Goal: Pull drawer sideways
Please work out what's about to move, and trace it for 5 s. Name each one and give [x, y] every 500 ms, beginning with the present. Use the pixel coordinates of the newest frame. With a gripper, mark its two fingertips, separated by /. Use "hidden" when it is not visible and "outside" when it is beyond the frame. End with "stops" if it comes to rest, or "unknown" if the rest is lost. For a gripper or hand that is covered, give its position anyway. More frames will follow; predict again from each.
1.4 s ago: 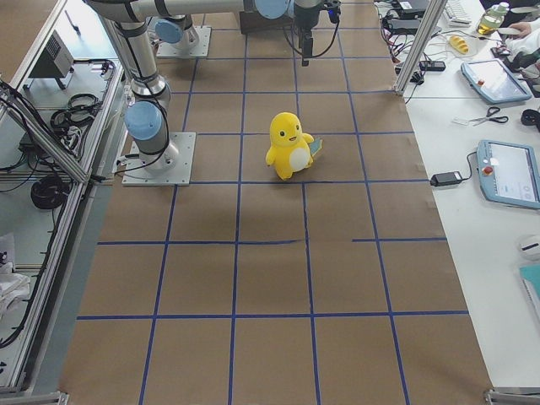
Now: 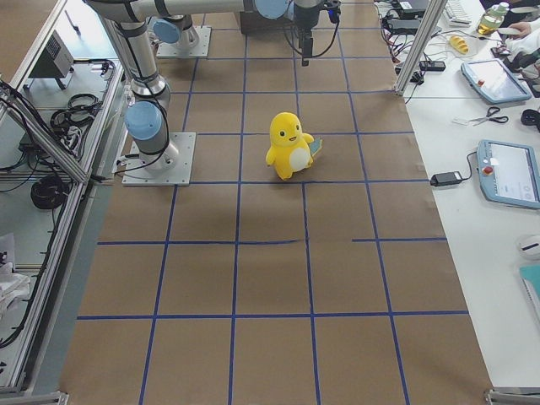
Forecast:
robot's left gripper: [273, 0]/[272, 5] outside/[272, 8] outside/[272, 14] [274, 2]/[272, 10] [274, 3]/[273, 8] [275, 3]/[274, 8] [276, 5]/[274, 9] [276, 6]/[275, 10] [276, 7]/[275, 12] [277, 9]/[276, 14] [277, 11]/[276, 16]

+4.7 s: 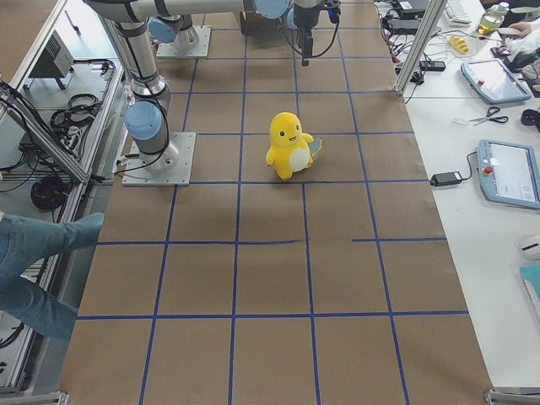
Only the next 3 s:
robot's left gripper: [277, 10]/[276, 15] [277, 12]/[276, 16] [278, 7]/[275, 21] [282, 1]/[278, 21] outside/[275, 8] outside outside

